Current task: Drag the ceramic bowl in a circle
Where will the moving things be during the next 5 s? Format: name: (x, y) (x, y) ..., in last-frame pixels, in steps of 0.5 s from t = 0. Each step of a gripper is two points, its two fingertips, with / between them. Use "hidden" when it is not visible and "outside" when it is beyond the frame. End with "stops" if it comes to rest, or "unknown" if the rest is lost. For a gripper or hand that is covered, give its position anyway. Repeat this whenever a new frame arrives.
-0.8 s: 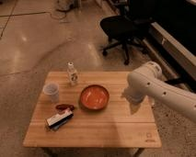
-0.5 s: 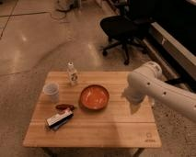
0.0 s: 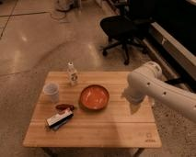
orange ceramic bowl: (95, 97) (95, 97) (95, 97) (95, 97) (95, 97) (95, 97) (95, 97) (96, 99) (104, 97) (118, 93) (122, 104)
robot gripper: (132, 114)/(122, 97) (132, 114)/(122, 97) (132, 114)/(122, 97) (125, 114)/(116, 96) (114, 114)/(105, 96) (106, 112)/(97, 96) (104, 114)/(97, 99) (106, 114)/(102, 105) (114, 109)/(112, 104) (127, 104)/(126, 100) (134, 116)/(131, 113)

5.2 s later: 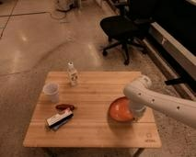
orange ceramic bowl: (124, 109) (107, 114) (89, 119) (85, 103) (103, 91) (117, 95) (121, 109) (119, 121) (102, 126) (88, 119) (84, 105)
robot gripper: (136, 121)/(134, 118) (120, 124)/(118, 121) (104, 127)/(102, 125) (98, 111)/(96, 108) (114, 99)/(112, 96) (129, 103)/(127, 100) (136, 119)/(134, 116) (136, 131)/(134, 129) (119, 134)/(117, 131) (103, 124)/(101, 122) (98, 110)/(96, 108)

